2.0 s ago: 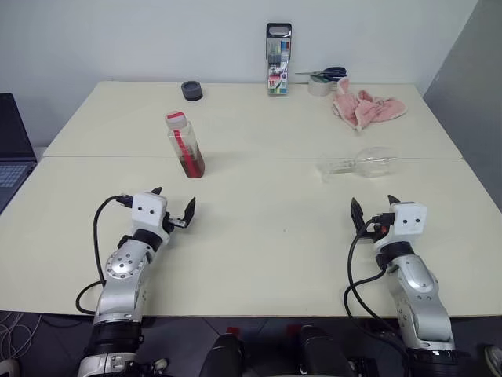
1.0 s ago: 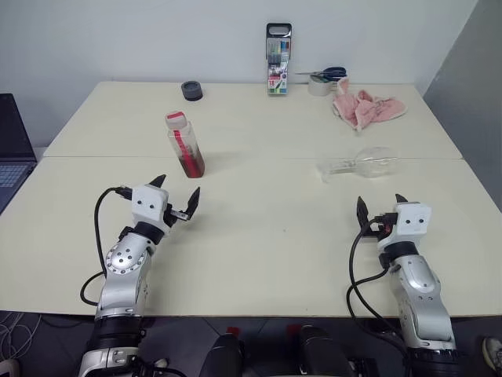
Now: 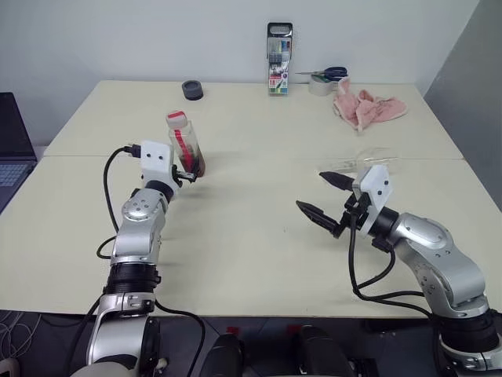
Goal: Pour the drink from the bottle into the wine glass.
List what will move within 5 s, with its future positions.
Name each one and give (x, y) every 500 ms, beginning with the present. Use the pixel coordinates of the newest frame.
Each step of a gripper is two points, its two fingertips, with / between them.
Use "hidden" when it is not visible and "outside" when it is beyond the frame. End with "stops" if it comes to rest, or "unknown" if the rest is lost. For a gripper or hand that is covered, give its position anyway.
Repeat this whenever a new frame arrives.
clear bottle with red drink: (186, 148) (186, 148) (187, 148) (191, 147) (236, 169) (287, 194) (288, 196) (288, 196) (290, 193) (294, 191) (296, 191)
white bottle cap with red stripe: (176, 119) (177, 118) (179, 118) (185, 119) (235, 142) (292, 168) (293, 171) (291, 171) (293, 165) (298, 164) (299, 164)
left gripper: (163, 153)/(197, 156) (169, 137)/(203, 139) (173, 130)/(206, 131) (177, 130)/(202, 131) (233, 152)/(248, 161) (296, 177)/(300, 196) (298, 180)/(303, 198) (299, 180)/(305, 197) (301, 175)/(307, 193) (305, 175)/(311, 194) (306, 176)/(312, 195)
right gripper: (296, 201)/(319, 174) (293, 197)/(315, 167) (292, 193)/(314, 162) (291, 189)/(314, 159) (287, 182)/(313, 155) (279, 172)/(311, 150) (278, 172)/(302, 155) (281, 178)/(294, 157) (291, 176)/(312, 145) (279, 162)/(310, 147) (280, 163)/(297, 151)

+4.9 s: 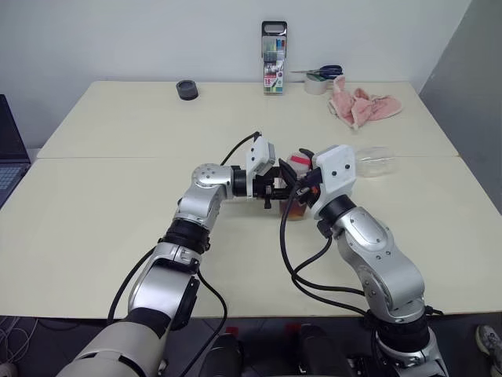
right gripper: (279, 159)/(299, 148) (281, 180)/(290, 160) (284, 177)/(308, 154) (280, 163)/(311, 148) (281, 161)/(300, 151) (281, 174)/(293, 157) (277, 177)/(300, 145) (283, 170)/(309, 143) (285, 183)/(311, 152) (281, 171)/(307, 143) (283, 168)/(310, 142)

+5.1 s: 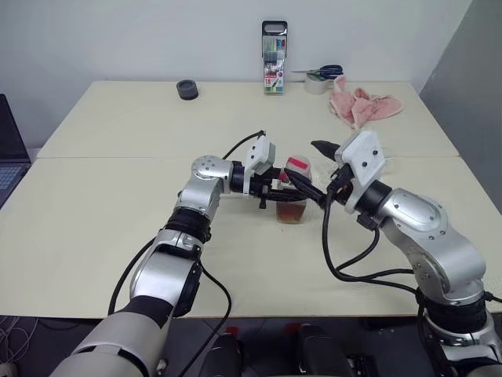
clear bottle with red drink: (293, 193) (293, 193) (293, 193) (295, 190) (298, 187) (299, 189) (297, 192) (295, 191) (280, 188) (249, 167) (196, 144)
white bottle cap with red stripe: (297, 166) (298, 167) (298, 166) (299, 163) (300, 159) (301, 163) (300, 164) (310, 166) (352, 187) (350, 236) hidden
left gripper: (306, 176)/(311, 195) (306, 176)/(310, 196) (306, 176)/(310, 195) (307, 173)/(312, 192) (310, 170)/(315, 189) (311, 173)/(315, 193) (310, 175)/(315, 195) (307, 176)/(312, 196) (291, 172)/(296, 190) (255, 150)/(266, 163) (189, 126)/(210, 132)
right gripper: (283, 168)/(311, 142) (287, 171)/(314, 145) (284, 173)/(311, 145) (282, 169)/(308, 140) (287, 169)/(315, 138) (284, 181)/(308, 148) (283, 170)/(305, 144) (296, 170)/(310, 153) (339, 187)/(359, 177) (329, 228)/(355, 210) (283, 207)/(303, 176)

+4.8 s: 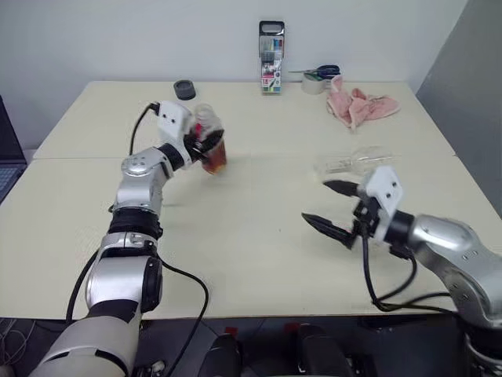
clear bottle with red drink: (209, 141) (177, 150) (169, 153) (168, 153) (168, 153) (166, 154) (162, 156) (161, 156) (159, 157) (157, 158) (152, 160)
clear wine glass: (358, 163) (358, 163) (358, 163) (358, 163) (358, 163) (358, 163) (354, 163) (341, 160) (329, 158) (314, 161) (282, 161)
left gripper: (204, 123)/(224, 130) (165, 132)/(189, 136) (153, 143)/(185, 147) (151, 161)/(187, 167) (160, 192)/(192, 200) (237, 199)/(246, 231) (241, 192)/(246, 226) (236, 189)/(244, 221) (232, 185)/(243, 215) (221, 185)/(236, 212) (197, 183)/(218, 206)
right gripper: (301, 213)/(322, 183) (255, 198)/(275, 167) (243, 195)/(263, 162) (249, 206)/(267, 173) (285, 216)/(307, 192) (328, 166)/(334, 170) (334, 156)/(338, 167) (323, 160)/(328, 167) (312, 165)/(318, 167) (300, 173)/(306, 172) (273, 175)/(280, 174)

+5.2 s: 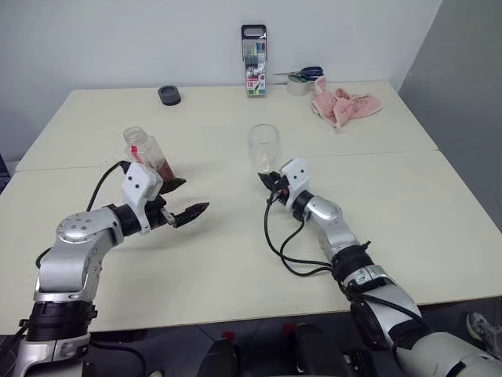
clear bottle with red drink: (150, 160) (151, 159) (155, 158) (160, 156) (173, 153) stops
clear wine glass: (266, 158) (266, 160) (270, 163) (258, 243) (211, 249) (197, 247) (196, 247) (195, 247) (196, 246) (204, 247) (233, 253)
left gripper: (187, 181)/(209, 203) (191, 167)/(214, 190) (201, 158)/(225, 183) (179, 189)/(208, 204) (204, 185)/(232, 205) (190, 188)/(217, 205) (181, 176)/(211, 194) (159, 183)/(190, 199) (156, 206)/(182, 224) (169, 217)/(190, 237) (179, 213)/(202, 233)
right gripper: (258, 173)/(266, 172) (249, 183)/(267, 174) (243, 200)/(264, 179) (267, 238)/(278, 206) (284, 206)/(307, 185) (286, 206)/(311, 185) (288, 204)/(311, 178) (283, 215)/(302, 180) (282, 240)/(293, 199) (284, 240)/(293, 199) (286, 240)/(287, 202)

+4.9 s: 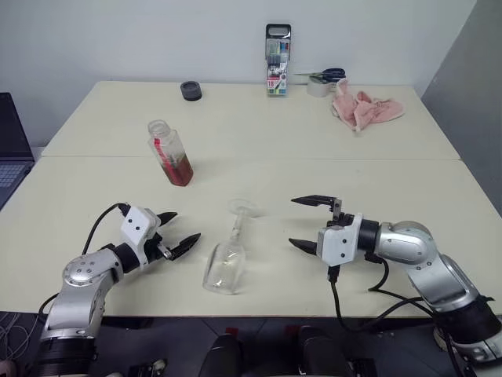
clear wine glass: (229, 252) (249, 256) (259, 258) (260, 258) (255, 247) (258, 180) (267, 153) (283, 150) (290, 149) stops
left gripper: (177, 213)/(201, 233) (184, 212)/(206, 233) (193, 209)/(213, 232) (197, 210)/(217, 233) (199, 212)/(219, 235) (199, 207)/(219, 230) (198, 185)/(221, 210) (201, 168)/(223, 195) (208, 169)/(228, 196) (212, 163)/(233, 190) (211, 168)/(233, 194)
right gripper: (289, 240)/(291, 200) (276, 242)/(271, 211) (267, 235)/(260, 209) (256, 239)/(252, 226) (256, 226)/(254, 221) (254, 186)/(257, 183) (259, 169)/(265, 167) (274, 166)/(280, 164) (268, 171)/(291, 159) (274, 176)/(299, 161) (269, 174)/(296, 161)

